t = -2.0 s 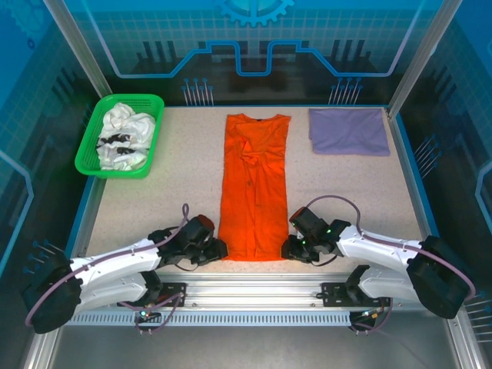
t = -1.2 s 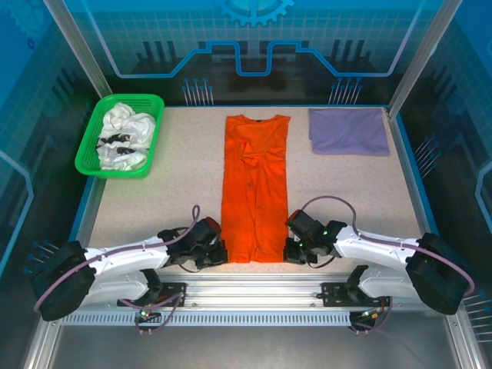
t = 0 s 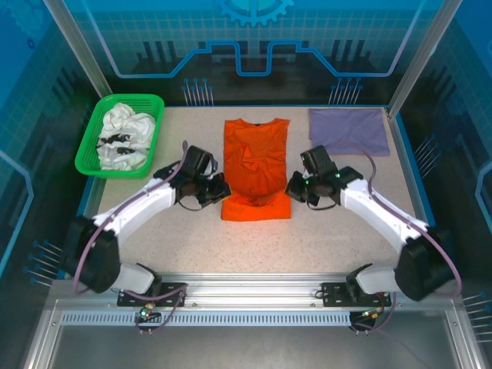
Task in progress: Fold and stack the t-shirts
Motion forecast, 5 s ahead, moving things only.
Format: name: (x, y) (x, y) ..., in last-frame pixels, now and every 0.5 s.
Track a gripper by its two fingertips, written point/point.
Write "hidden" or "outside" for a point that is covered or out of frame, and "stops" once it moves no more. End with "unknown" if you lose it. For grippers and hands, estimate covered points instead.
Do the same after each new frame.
orange t-shirt: (256, 171) (256, 168) (257, 167) (256, 168) (251, 177) (244, 202) stops
robot's left gripper: (229, 195)/(229, 195) (230, 173)/(230, 173) (213, 159)/(221, 152) (245, 193)/(249, 191) (232, 218)/(237, 216) (213, 247)/(219, 245) (231, 222)/(239, 220) (242, 216)/(252, 214) (217, 210)/(227, 204) (205, 205)/(220, 196) (205, 253)/(214, 248)
robot's right gripper: (288, 193)/(288, 193) (282, 172)/(282, 172) (291, 160)/(300, 167) (272, 199)/(276, 202) (267, 217)/(270, 219) (266, 249)/(274, 251) (276, 215)/(280, 216) (273, 210)/(275, 210) (269, 206)/(271, 208) (266, 200)/(276, 206) (282, 235)/(293, 239)

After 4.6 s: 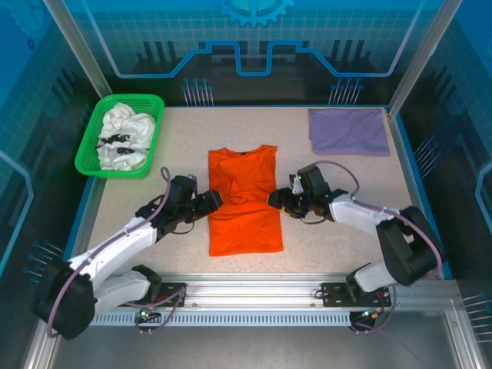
orange t-shirt: (244, 201) (244, 201) (244, 201) (244, 201) (245, 202) (250, 212) (254, 216) (257, 200) (259, 194) (258, 184) (258, 184)
robot's left gripper: (204, 208)/(219, 200) (206, 255)/(216, 250) (206, 260)/(215, 256) (209, 257)/(215, 255) (214, 249)/(214, 249) (215, 262)/(215, 262) (214, 261)/(214, 261) (223, 207)/(223, 207) (225, 175)/(226, 175) (209, 165)/(213, 159) (218, 169)/(228, 160)
robot's right gripper: (268, 203)/(279, 208) (282, 239)/(293, 243) (277, 247)/(286, 249) (280, 247)/(283, 248) (279, 245)/(279, 245) (283, 267)/(283, 267) (295, 264)/(295, 264) (299, 212)/(299, 212) (290, 168)/(290, 168) (287, 145)/(298, 153) (282, 154)/(295, 162)

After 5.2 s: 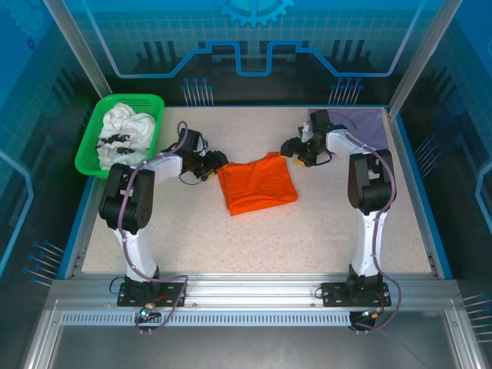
orange t-shirt: (258, 184) (258, 184) (258, 184) (257, 180) (255, 176) (254, 178) (253, 181) (252, 186) (252, 197) (252, 204) (253, 204)
robot's left gripper: (216, 172)/(227, 165) (222, 167)/(230, 161) (228, 164)/(228, 164) (226, 160)/(226, 160) (213, 165)/(214, 164) (207, 166)/(216, 158) (248, 194)/(255, 191) (231, 214)/(238, 211) (243, 213)/(244, 213) (266, 229)/(266, 229) (235, 232)/(235, 231)
robot's right gripper: (281, 156)/(293, 162) (274, 157)/(280, 159) (276, 158)/(276, 158) (276, 152)/(277, 152) (266, 143)/(275, 149) (279, 152)/(289, 160) (270, 178)/(276, 182) (266, 206)/(273, 211) (279, 209)/(283, 211) (284, 227)/(285, 227) (284, 223)/(284, 224)

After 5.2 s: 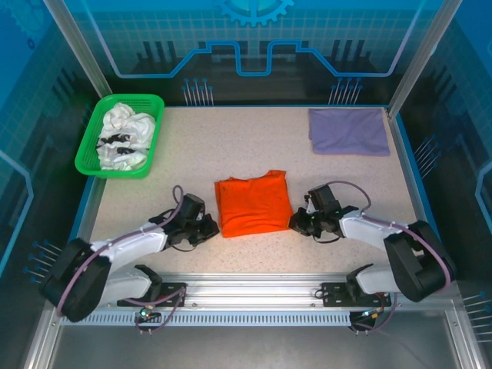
orange t-shirt: (254, 204) (254, 204) (254, 204) (251, 204) (248, 204) (244, 204) (263, 182) (281, 159) (299, 139) (312, 130) (323, 122)
robot's left gripper: (216, 231)/(217, 231) (218, 204)/(226, 200) (227, 202)/(239, 197) (222, 200)/(235, 194) (222, 200)/(235, 194) (216, 201)/(231, 194) (199, 208)/(217, 197) (196, 217)/(210, 208) stops
robot's right gripper: (290, 226)/(291, 227) (282, 196)/(299, 203) (274, 195)/(291, 199) (277, 197)/(290, 199) (268, 199)/(283, 201) (268, 200)/(269, 200) (279, 179)/(280, 179) (300, 141)/(300, 141) (311, 121)/(311, 121) (325, 116)/(326, 116) (333, 103)/(334, 103)

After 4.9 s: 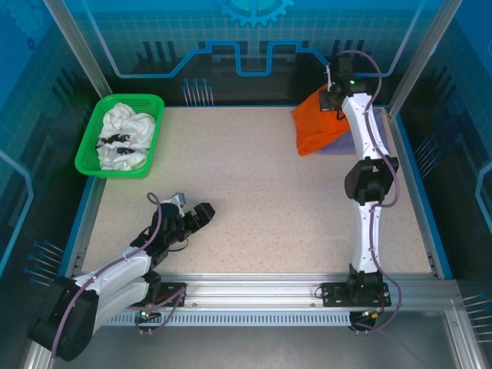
orange t-shirt: (321, 121) (328, 123) (332, 122) (334, 121) (338, 119) (342, 124) (344, 128) stops
robot's left gripper: (199, 218)/(212, 208) (199, 219)/(213, 209) (199, 218)/(213, 208) (200, 218)/(214, 207) (200, 218)/(214, 207) (200, 218)/(214, 207) (200, 217)/(214, 207) (196, 196)/(214, 185) (142, 167)/(171, 159) (126, 194)/(152, 182) (142, 181)/(167, 175)
robot's right gripper: (330, 104)/(331, 104) (344, 106)/(344, 106) (348, 105)/(349, 105) (351, 105)/(352, 105) (352, 101)/(353, 101) (360, 106)/(363, 107) (356, 117)/(379, 127) (308, 132)/(334, 136) (318, 177)/(347, 172) (328, 190)/(355, 189) (317, 174)/(343, 170)

